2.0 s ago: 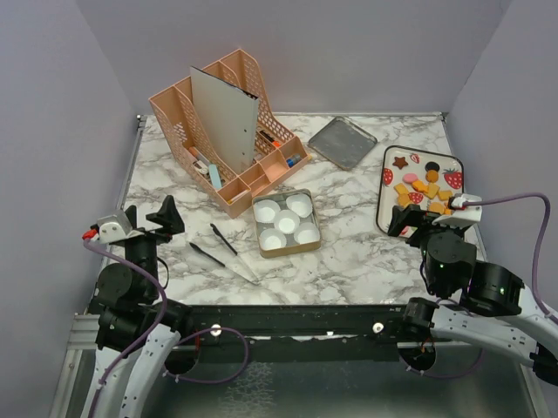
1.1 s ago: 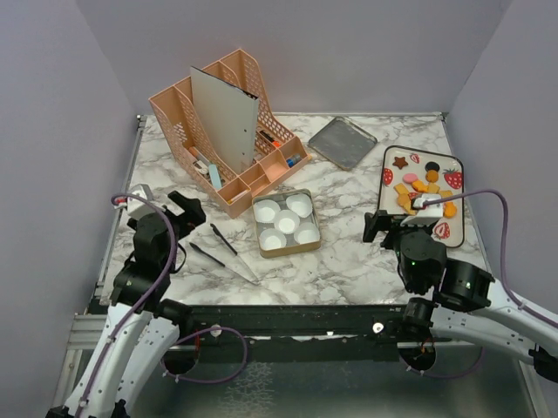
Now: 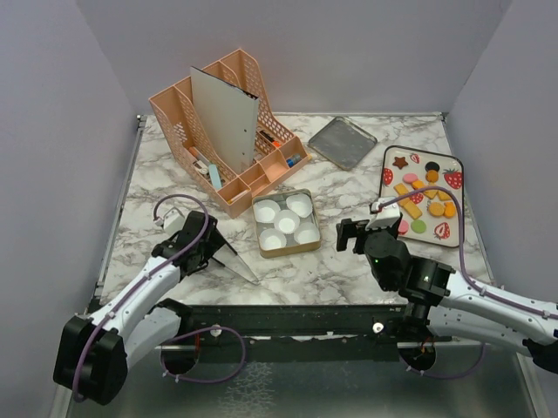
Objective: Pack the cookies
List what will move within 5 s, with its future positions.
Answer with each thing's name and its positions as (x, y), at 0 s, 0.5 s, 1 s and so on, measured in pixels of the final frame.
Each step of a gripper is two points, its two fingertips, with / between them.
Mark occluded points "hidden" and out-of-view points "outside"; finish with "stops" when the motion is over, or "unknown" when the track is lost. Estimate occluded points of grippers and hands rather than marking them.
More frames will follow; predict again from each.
black-tipped metal tongs: (224, 256) (224, 256) (224, 260) (224, 247) (227, 230) (236, 214) (249, 199) (266, 184) (284, 170) (298, 164) (300, 165)
robot's left gripper: (196, 259)/(217, 240) (201, 258)/(212, 248) (205, 249)/(206, 249) (204, 235)/(204, 235) (207, 217)/(207, 217) (217, 204)/(217, 204) (234, 188)/(234, 188) (255, 173)/(255, 173) (275, 149)/(275, 149) (292, 145)/(292, 145) (294, 144)/(294, 144)
robot's right gripper: (338, 223)/(370, 219) (336, 224)/(368, 220) (326, 230)/(357, 223) (301, 241)/(329, 228) (277, 247)/(300, 230) (266, 243)/(288, 225) (269, 230)/(285, 214) (297, 208)/(303, 201) (302, 196)/(301, 194) (301, 186)/(296, 182) (300, 188)/(296, 184)

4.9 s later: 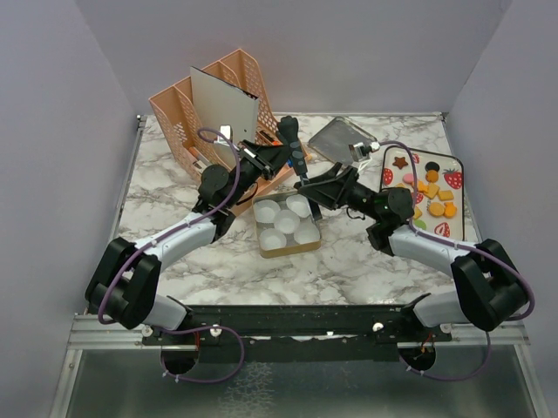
black-tipped metal tongs: (300, 165) (302, 168) (300, 173) (305, 182) (323, 184) (333, 190) (339, 193) (370, 187) (397, 180) (398, 169) (398, 169)
robot's left gripper: (294, 144)/(294, 144) (298, 146)/(298, 146) (293, 156)/(293, 153) (267, 177)/(273, 163) (227, 182)/(251, 171) (207, 182)/(239, 179) (220, 191)/(250, 189) (200, 190)/(233, 191) (196, 192)/(229, 195) stops
robot's right gripper: (300, 188)/(296, 184) (299, 188)/(296, 185) (298, 194)/(297, 191) (302, 200)/(306, 197) (318, 201)/(327, 198) (329, 206)/(341, 202) (336, 207)/(350, 203) (366, 201)/(382, 200) (395, 190)/(409, 193) (392, 175)/(406, 179) (390, 177)/(402, 180)

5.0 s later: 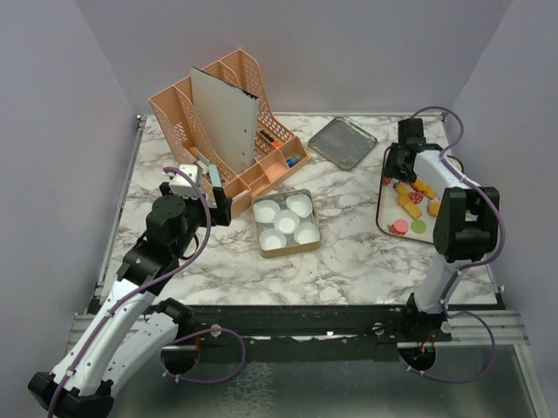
black-tipped metal tongs: (398, 169) (398, 169) (398, 168) (390, 165) (351, 173) (303, 201) (286, 220) (282, 220) (282, 219) (282, 219) (286, 213)
brown star cookie: hidden hidden hidden (385, 150) (342, 158) (288, 189) (272, 210) (267, 209) stops
robot's left gripper: (197, 193)/(230, 196) (197, 193)/(230, 197) (197, 194)/(230, 197) (195, 193)/(228, 196) (194, 194)/(227, 196) (185, 195)/(218, 195) stops
robot's right gripper: (390, 177)/(402, 180) (391, 179)/(400, 181) (392, 179)/(400, 181) (390, 177)/(399, 179) (353, 184)/(361, 183) (305, 217)/(312, 213) (292, 233)/(298, 229) (287, 232)/(293, 228) (287, 233)/(294, 228) (286, 234)/(295, 227) (286, 226)/(295, 219)

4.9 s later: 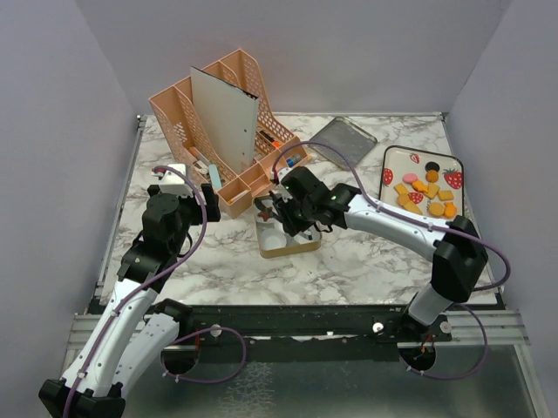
black-tipped metal tongs: (282, 214) (311, 201) (365, 194) (395, 183) (402, 181) (406, 181) (406, 182) (406, 181) (406, 177) (390, 175) (348, 185)
round pink cookie: (410, 178) (410, 178) hidden hidden hidden hidden hidden hidden hidden (381, 162) (338, 172)
robot's left gripper: (182, 195)/(216, 194) (185, 195)/(218, 194) (189, 195)/(221, 196) (191, 195)/(223, 196) (196, 196)/(229, 199) (196, 196)/(229, 199) (196, 196)/(229, 199) (196, 196)/(229, 199) (196, 196)/(229, 199) (196, 196)/(228, 198) (192, 195)/(224, 197)
robot's right gripper: (285, 228)/(295, 221) (312, 214)/(322, 209) (376, 206)/(387, 205) (390, 195)/(400, 196) (400, 190)/(410, 191) (400, 191)/(411, 192) (399, 192)/(413, 193) (402, 191)/(413, 192) (402, 190)/(411, 191) (391, 185)/(399, 186) (348, 195)/(356, 194)

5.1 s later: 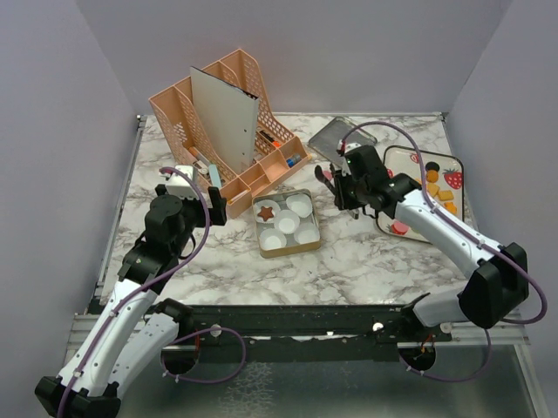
black-tipped metal tongs: (337, 187) (312, 207) (314, 212) (313, 214) (313, 214) (312, 213) (313, 210) (341, 197) (387, 187) (399, 192) (401, 200)
round pink cookie: (327, 174) (299, 194) (302, 201) (301, 202) (301, 204) stops
robot's right gripper: (336, 201)/(344, 199) (317, 219)/(324, 216) (318, 227)/(325, 223) (318, 226)/(325, 222) (314, 225)/(323, 220) (312, 225)/(322, 219) (312, 222)/(322, 217) (338, 209)/(348, 206) (385, 196)/(395, 197) (396, 206)/(406, 209) (393, 212)/(404, 215)

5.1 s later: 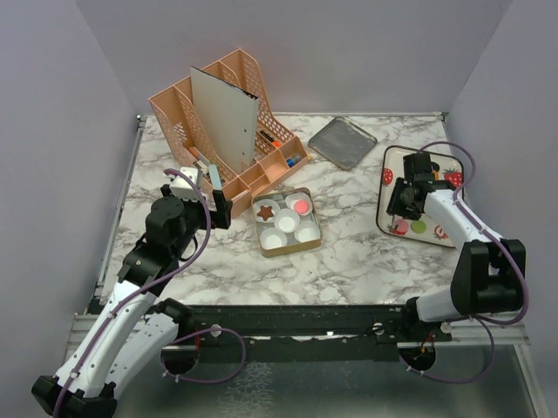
black-tipped metal tongs: (399, 202) (399, 202) (399, 206) (398, 207) (398, 207) (397, 208) (397, 207) (382, 205) (345, 208) (311, 223) (304, 230)
small golden cookie: hidden hidden hidden hidden hidden hidden hidden hidden (335, 190) (296, 208) (289, 216)
robot's right gripper: (391, 212)/(402, 216) (388, 211)/(398, 214) (393, 217)/(404, 220) (392, 221)/(403, 224) (392, 221)/(403, 224) (389, 222)/(402, 225) (392, 222)/(401, 224) (383, 215)/(392, 216) (346, 224)/(353, 221) (317, 239)/(323, 235) (311, 245)/(317, 240)

